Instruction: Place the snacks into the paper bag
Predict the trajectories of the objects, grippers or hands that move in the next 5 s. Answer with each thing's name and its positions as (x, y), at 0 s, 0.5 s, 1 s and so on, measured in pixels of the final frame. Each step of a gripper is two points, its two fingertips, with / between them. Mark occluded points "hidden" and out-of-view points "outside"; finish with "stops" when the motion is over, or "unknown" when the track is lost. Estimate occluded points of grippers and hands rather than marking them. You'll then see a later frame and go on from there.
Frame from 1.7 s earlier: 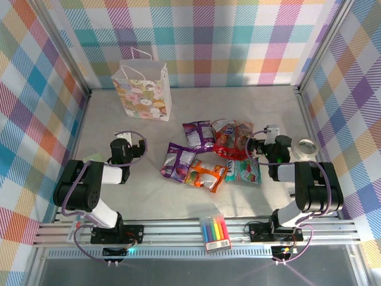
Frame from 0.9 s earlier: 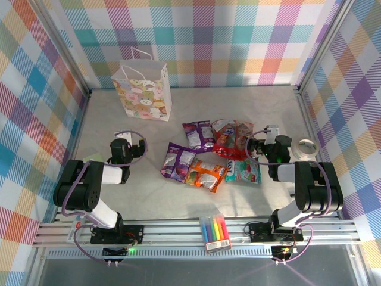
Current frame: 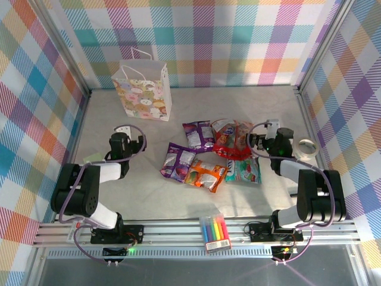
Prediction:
patterned paper bag: (143, 90) (143, 90) (143, 90) (143, 90) (143, 90) (142, 91) (140, 91) (139, 93) (138, 100) (136, 113) (134, 125)
robot's left gripper: (120, 138)/(140, 136) (114, 120)/(136, 118) (113, 108)/(135, 105) (127, 95)/(148, 94) (130, 77)/(148, 74) (132, 73)/(148, 70) (136, 74)/(138, 73) (137, 82)/(137, 82) (136, 87)/(136, 87) (132, 99)/(132, 99) (131, 113)/(131, 113)
robot's right gripper: (249, 134)/(267, 133) (243, 126)/(262, 125) (230, 116)/(249, 111) (227, 114)/(246, 108) (228, 115)/(247, 108) (229, 115)/(248, 108) (229, 116)/(248, 109) (227, 117)/(246, 110) (225, 118)/(244, 110) stops

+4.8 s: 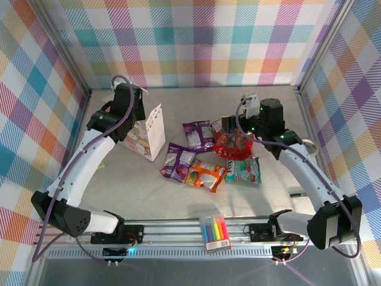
patterned paper bag: (134, 123) (133, 127) (133, 131) (132, 135) (134, 135) (136, 136) (141, 136) (141, 136) stops
robot's left gripper: (131, 106)/(131, 106) (128, 118)/(128, 118) (118, 130)/(129, 128) (114, 134)/(128, 132) (121, 135)/(129, 134) (123, 133)/(125, 133) (128, 129)/(128, 129) (129, 123)/(131, 123) (117, 121)/(124, 121) (109, 119)/(129, 120) (96, 121)/(111, 120)
robot's right gripper: (223, 118)/(242, 112) (223, 120)/(242, 113) (223, 120)/(242, 113) (222, 122)/(241, 115) (221, 122)/(240, 115) (220, 124)/(239, 117) (221, 124)/(240, 117) (223, 126)/(242, 119) (223, 126)/(243, 119) (224, 127)/(243, 121) (227, 129)/(247, 124)

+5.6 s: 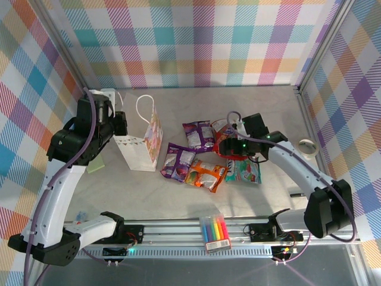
red snack packet: (233, 139) (233, 139) (237, 135) (242, 129) (243, 127) stops
robot's left gripper: (117, 116)/(121, 116) (122, 114)/(125, 114) (124, 116)/(125, 116) (126, 116)/(128, 116) (123, 117)/(132, 116) (120, 117)/(131, 117) stops
robot's right gripper: (221, 150)/(236, 150) (216, 157)/(226, 158) (215, 147)/(226, 148) (226, 142)/(237, 144) (219, 141)/(232, 142) (210, 136)/(225, 138) (206, 134)/(221, 137) (204, 139)/(219, 141) (201, 141)/(218, 142) (200, 140)/(217, 141) (199, 140)/(214, 141)

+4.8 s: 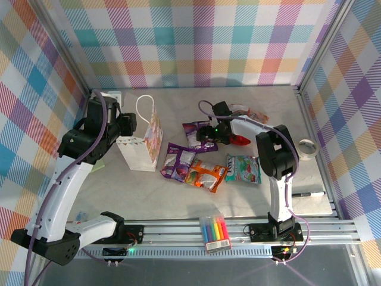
purple snack packet: (200, 137) (199, 137) (202, 137) (204, 137) (206, 135) (205, 127) (203, 116) (199, 99) (189, 90) (170, 85) (149, 80)
robot's left gripper: (118, 118)/(131, 117) (118, 117)/(131, 117) (117, 117)/(130, 117) (116, 117)/(130, 116) (112, 117)/(126, 116) (102, 118)/(118, 115) (100, 118)/(115, 115) (99, 118)/(112, 114) (102, 113)/(114, 109) (105, 111)/(113, 107) (111, 109)/(112, 108)
robot's right gripper: (199, 140)/(215, 141) (202, 141)/(211, 142) (204, 141)/(208, 141) (209, 141)/(211, 141) (212, 140)/(214, 139) (211, 128)/(213, 128) (209, 121)/(211, 121) (207, 104)/(209, 104) (198, 95)/(199, 94) (183, 89)/(184, 88) (161, 87)/(163, 86)

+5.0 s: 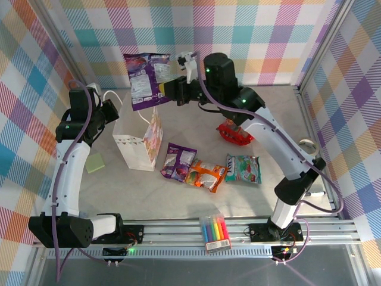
purple snack packet: (149, 80) (136, 81) (127, 88) (125, 91) (131, 96) (139, 101) (145, 104) (146, 108) (149, 111) (149, 117) (149, 123)
robot's right gripper: (161, 87)/(163, 86) (146, 87)/(148, 87) (135, 90)/(136, 90) (132, 90)/(133, 90) (136, 97)/(138, 97) (145, 99)/(147, 99) (150, 101)/(151, 101) (150, 105)/(152, 105) (152, 108)/(154, 108) (150, 114)/(152, 113) (147, 114)/(153, 111)

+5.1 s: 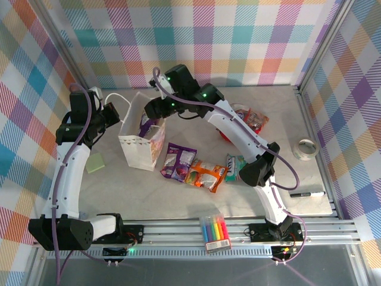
purple snack packet: (149, 123) (149, 139) stops
robot's right gripper: (146, 113)/(153, 110) (146, 112)/(154, 108) (155, 112)/(166, 106) (185, 119)/(199, 116) (205, 134)/(221, 136) (206, 154)/(222, 158) (209, 165)/(226, 170) (211, 175)/(228, 180) (209, 177)/(225, 184) (204, 178)/(219, 185) (201, 177)/(215, 184)

